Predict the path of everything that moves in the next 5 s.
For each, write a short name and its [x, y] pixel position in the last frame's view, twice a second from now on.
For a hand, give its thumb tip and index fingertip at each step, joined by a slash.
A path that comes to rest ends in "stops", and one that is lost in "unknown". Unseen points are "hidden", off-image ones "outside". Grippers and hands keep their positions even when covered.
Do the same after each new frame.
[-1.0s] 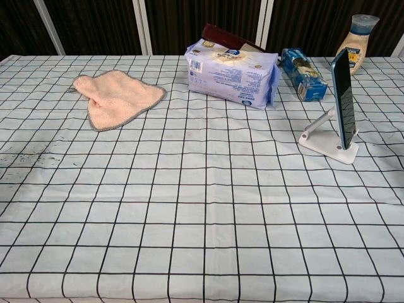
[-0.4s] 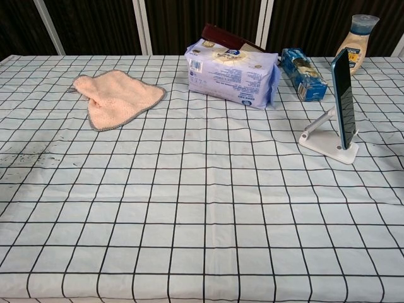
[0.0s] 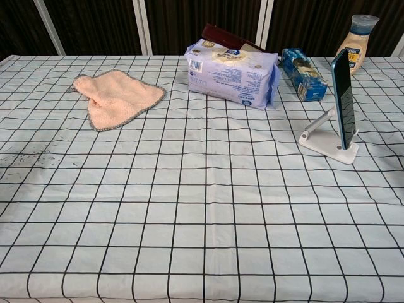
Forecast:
blue smartphone: [343, 99] [343, 99] [343, 100] hidden [403, 198] stops
blue Oreo cookie box: [304, 74] [304, 74] [304, 74] [304, 74] [304, 74] [310, 68] [326, 53] [193, 105] [163, 134] stops
dark red folding fan: [240, 46] [240, 46] [240, 46] [240, 46] [240, 46] [240, 46] [240, 46] [240, 46] [234, 44] [174, 70] [123, 92]
human hand: outside [380, 37]/[349, 41] [358, 53]/[344, 55] [396, 74]/[383, 87] [379, 131]/[370, 131] [356, 51]/[344, 47] [342, 45]/[311, 48] [274, 31]/[213, 16] [269, 51]/[257, 42] [213, 31]/[176, 23] [268, 58]/[225, 44]

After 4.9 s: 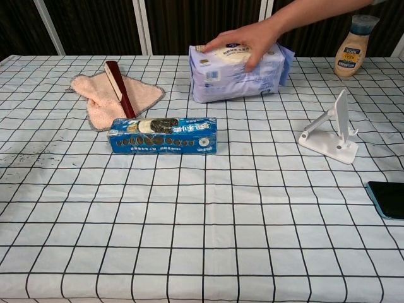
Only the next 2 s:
dark red folding fan: [121, 92] [131, 91] stops
mayonnaise bottle: [354, 47] [354, 47] [308, 40] [304, 73] [303, 73]
human hand: [247, 69]/[202, 51] [349, 14]/[318, 16] [339, 36]/[321, 30] [403, 73]/[389, 66] outside

